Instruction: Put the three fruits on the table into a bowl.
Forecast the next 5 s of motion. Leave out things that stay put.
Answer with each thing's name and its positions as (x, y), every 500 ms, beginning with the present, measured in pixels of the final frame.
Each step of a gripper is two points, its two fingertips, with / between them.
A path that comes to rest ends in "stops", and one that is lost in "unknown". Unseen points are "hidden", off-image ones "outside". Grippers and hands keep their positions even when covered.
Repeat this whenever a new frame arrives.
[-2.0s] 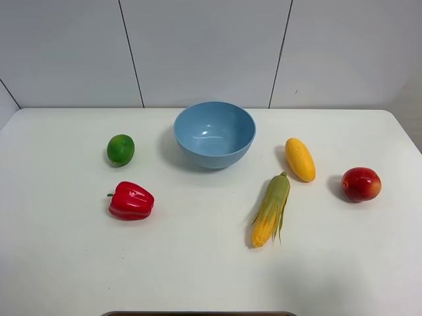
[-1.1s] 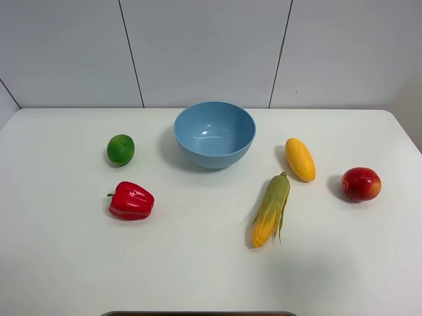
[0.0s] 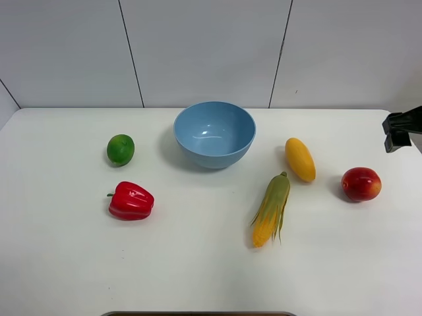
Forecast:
red apple: (361, 184) (361, 184) (361, 184) (361, 184) (360, 184) (358, 184) (357, 184) (358, 182) (363, 169) (363, 124) (317, 74)
right gripper: (388, 152)/(421, 147) (356, 168)/(408, 163) (344, 178)/(391, 174) (336, 189)/(381, 185) (333, 194)/(377, 189) (334, 193)/(374, 187) (335, 192)/(373, 187) (336, 189)/(375, 184) (339, 175)/(380, 171) (336, 129)/(381, 125) (291, 81)/(335, 73)

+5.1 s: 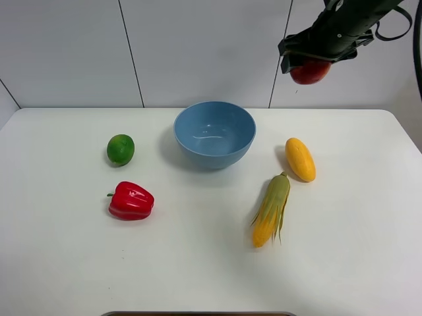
red apple: (310, 66) (275, 86) (243, 109) (218, 121) (219, 123) (220, 140) (217, 141) (216, 139) stops
right gripper: (284, 73)/(328, 65) (252, 92)/(290, 84) (222, 116)/(256, 107) (198, 129)/(232, 119) (199, 126)/(235, 116) (213, 124)/(254, 112) (257, 107)/(295, 100) (274, 120)/(311, 115) (280, 140)/(316, 136) (283, 154)/(318, 150) (278, 167)/(313, 162)

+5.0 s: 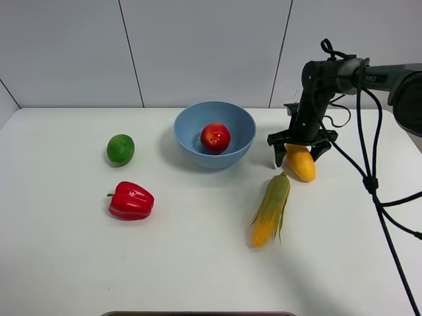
red apple: (215, 138) (215, 138) (215, 138) (215, 138) (215, 138) (215, 138) (215, 138) (215, 138) (214, 137) (210, 135) (207, 134)
yellow mango: (300, 159) (299, 159) (298, 159) (298, 159) (299, 154) (298, 132) (285, 96) (240, 84) (221, 114) (227, 135) (225, 141)
right gripper: (278, 167)/(313, 162) (280, 168)/(311, 161) (282, 167)/(309, 161) (282, 167)/(309, 161) (282, 162)/(310, 156) (280, 140)/(310, 133) (266, 104)/(298, 96) (221, 94)/(255, 85) (202, 122)/(234, 111) (205, 124)/(247, 111) (239, 90)/(286, 73)

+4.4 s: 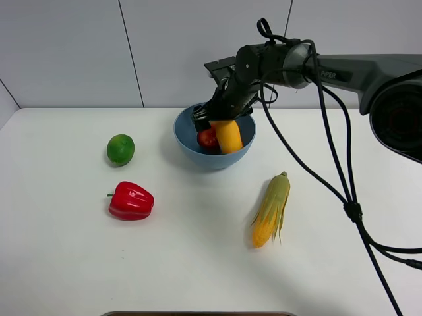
yellow mango: (227, 134) (225, 140) (224, 145) stops
right gripper: (198, 131)/(239, 119) (232, 97)/(278, 81) (266, 63)/(317, 42) (343, 85)/(418, 68) outside outside outside outside outside outside outside

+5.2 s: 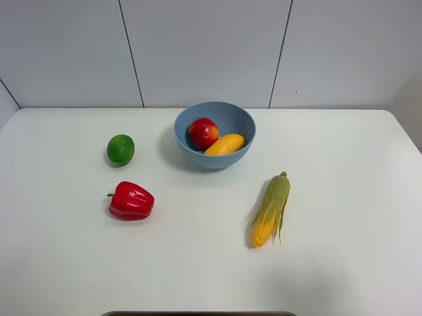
left gripper: outside (0, 91)/(54, 89) (44, 105)/(92, 104) (90, 127)/(132, 129) (99, 139)/(138, 142) (102, 145)/(139, 151) (102, 148)/(138, 156) (101, 149)/(136, 159) (102, 153)/(135, 163) (104, 153)/(133, 162) (105, 154)/(130, 162)

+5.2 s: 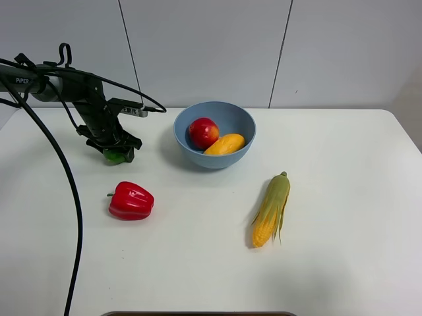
red apple: (204, 133) (204, 133) (204, 133) (204, 133) (204, 133) (210, 128) stops
yellow mango: (224, 145) (224, 145) (224, 145) (224, 145) (224, 145) (229, 143) (234, 140) stops
green lime: (116, 149) (113, 139) (121, 110) (162, 102) (198, 113) (198, 143) (204, 149) stops
left gripper: (105, 154)/(130, 162) (102, 145)/(128, 153) (110, 115)/(138, 124) (151, 107)/(179, 115) (188, 117)/(215, 123) (185, 122)/(219, 131) (173, 102)/(214, 114) (90, 75)/(138, 92) (22, 89)/(79, 104) outside outside

